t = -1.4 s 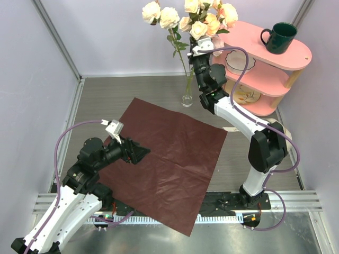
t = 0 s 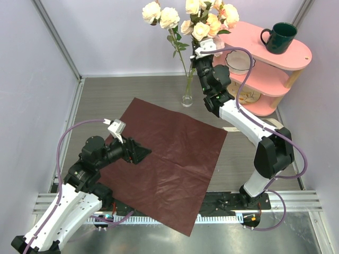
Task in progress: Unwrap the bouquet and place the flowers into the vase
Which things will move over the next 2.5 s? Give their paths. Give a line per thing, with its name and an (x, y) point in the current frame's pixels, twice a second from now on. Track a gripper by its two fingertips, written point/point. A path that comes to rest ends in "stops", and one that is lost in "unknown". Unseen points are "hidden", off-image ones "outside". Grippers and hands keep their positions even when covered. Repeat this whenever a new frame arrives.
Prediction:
peach rose stem with small blooms: (198, 30) (194, 37) (190, 43) (188, 50) (187, 57) (188, 60)
robot's right gripper: (194, 41)/(195, 41) (191, 47)/(191, 46) (190, 55)/(191, 55) (187, 63)/(189, 63) (184, 83)/(197, 79) (187, 115)/(204, 113)

